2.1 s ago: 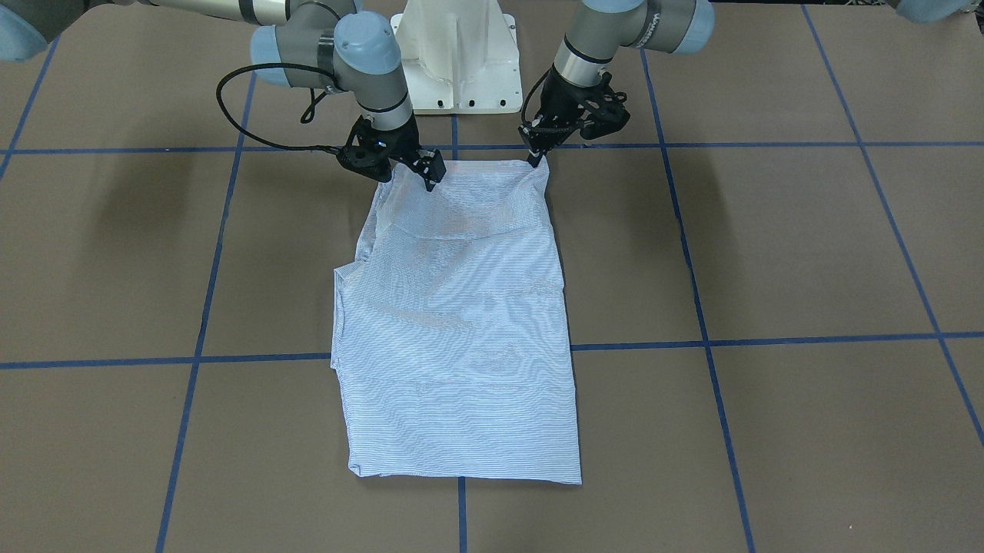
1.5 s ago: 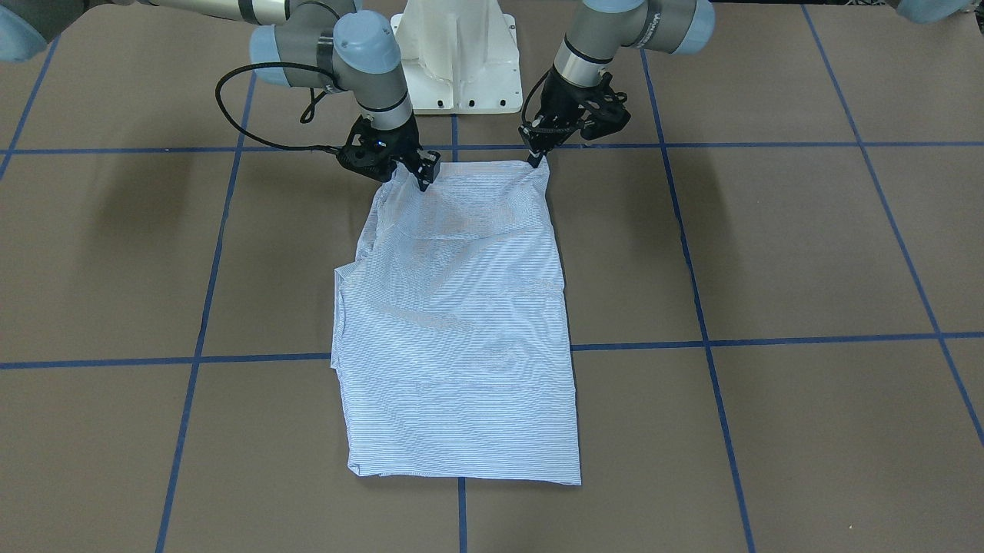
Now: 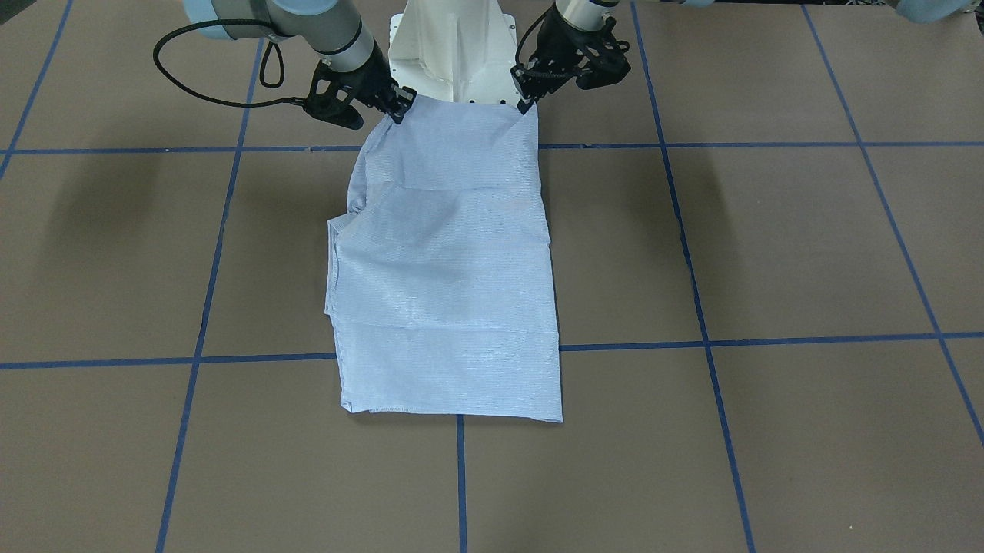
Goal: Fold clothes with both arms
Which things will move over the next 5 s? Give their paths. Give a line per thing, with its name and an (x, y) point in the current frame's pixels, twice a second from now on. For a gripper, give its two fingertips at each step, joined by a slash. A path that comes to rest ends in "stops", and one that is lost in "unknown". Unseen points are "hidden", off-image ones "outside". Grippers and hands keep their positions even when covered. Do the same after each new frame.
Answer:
light blue striped shirt: (447, 267) (444, 231) (443, 233) (444, 258) (444, 284) (445, 289) stops
robot's left gripper: (523, 113)/(522, 113) (516, 62)/(515, 62) (509, 63)/(508, 63) (529, 146)/(527, 146) (528, 236)/(527, 236) (527, 268)/(526, 268) (530, 284)/(529, 284) (550, 297)/(538, 299) (586, 303)/(545, 313) (650, 324)/(607, 335) (814, 348)/(760, 346)
robot's right gripper: (401, 122)/(399, 122) (391, 81)/(389, 81) (383, 105)/(381, 104) (381, 181)/(379, 180) (386, 264)/(384, 263) (386, 294)/(383, 292) (393, 305)/(389, 302) (401, 326)/(369, 307) (420, 323)/(371, 299) (345, 351)/(288, 333) (142, 374)/(61, 374)

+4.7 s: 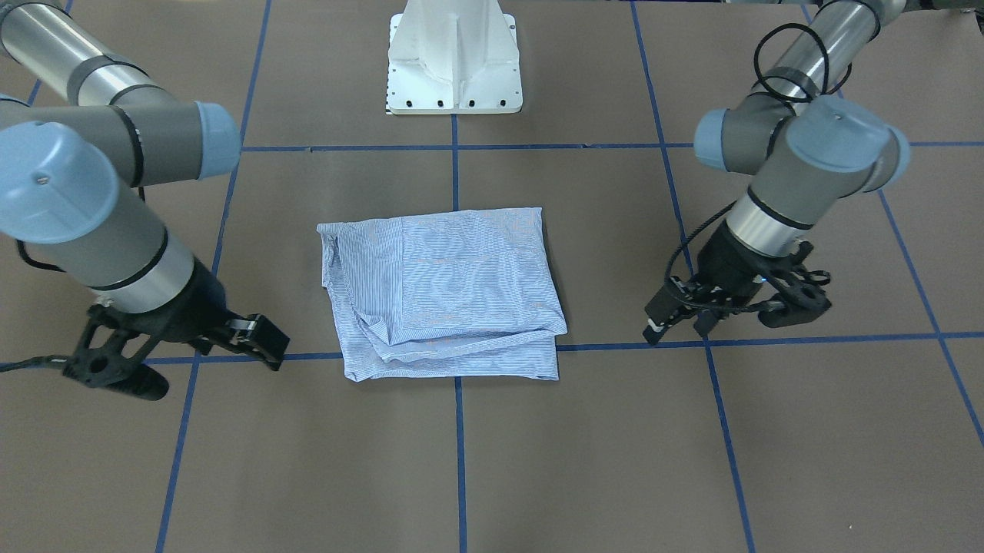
robot's left gripper: (696, 334)/(650, 340) (884, 351)/(824, 347) outside/(960, 300) outside/(981, 252) outside/(979, 233) outside/(978, 231) outside/(973, 212) outside stops
robot's right gripper: (279, 363)/(215, 350) (51, 371)/outside outside outside outside outside outside outside outside outside outside

